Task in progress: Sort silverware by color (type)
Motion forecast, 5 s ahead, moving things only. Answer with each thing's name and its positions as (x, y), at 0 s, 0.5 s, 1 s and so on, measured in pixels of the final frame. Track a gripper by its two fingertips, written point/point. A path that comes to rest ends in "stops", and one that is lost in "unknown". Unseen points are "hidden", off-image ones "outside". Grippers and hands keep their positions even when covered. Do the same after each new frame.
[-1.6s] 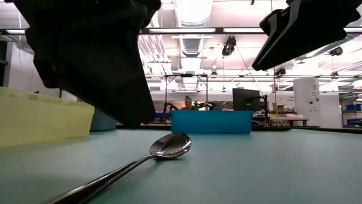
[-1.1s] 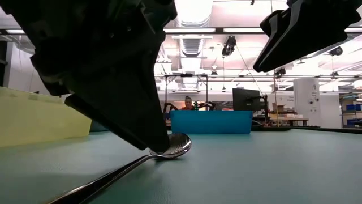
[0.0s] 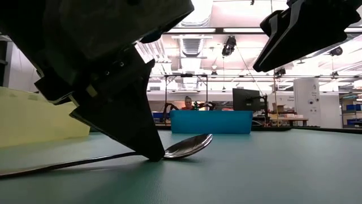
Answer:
silver metal spoon: (113, 157) (102, 119) (105, 60) (100, 58) (96, 60) (99, 68) (106, 73) hidden hidden hidden hidden
robot's left gripper: (153, 158)/(153, 158) (149, 121)/(149, 121) (132, 64)/(132, 64) (127, 48)/(127, 48) (105, 63)/(105, 63) (109, 67)/(109, 67) (108, 79)/(108, 79) (100, 97)/(100, 97) (96, 106)/(96, 106) (93, 113)/(93, 113) (91, 115)/(92, 115)
robot's right gripper: (263, 69)/(258, 70) (264, 69)/(258, 70) (264, 70)/(258, 70) (249, 67)/(245, 66) (223, 75)/(222, 73) (206, 73)/(206, 72) (209, 80)/(209, 79) (223, 90)/(222, 89) stops

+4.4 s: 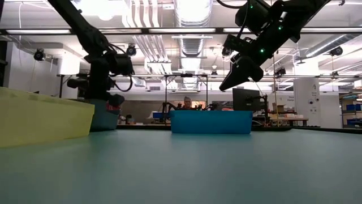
robot's left gripper: (94, 111)/(94, 111) (91, 114)/(91, 114) (88, 114)/(91, 116) (98, 102)/(100, 103) (109, 79)/(111, 80) (109, 71)/(110, 71) (105, 51)/(105, 50) (96, 51)/(95, 49) (91, 52)/(90, 50) (92, 53)/(90, 52) (92, 57)/(91, 56)
robot's right gripper: (220, 89)/(220, 88) (220, 89)/(220, 88) (220, 89)/(220, 88) (220, 89)/(220, 88) (211, 78)/(210, 78) (216, 69)/(216, 69) (236, 51)/(236, 51) (249, 47)/(249, 47) (257, 51)/(256, 51) (258, 57)/(258, 57) (261, 69)/(261, 69)

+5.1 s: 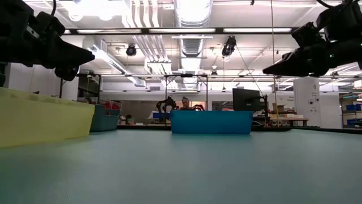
robot's right gripper: (263, 71)/(263, 71) (269, 70)/(268, 70) (266, 79)/(266, 81) (270, 85)/(270, 86) (277, 65)/(277, 66) (281, 63)/(280, 63) stops

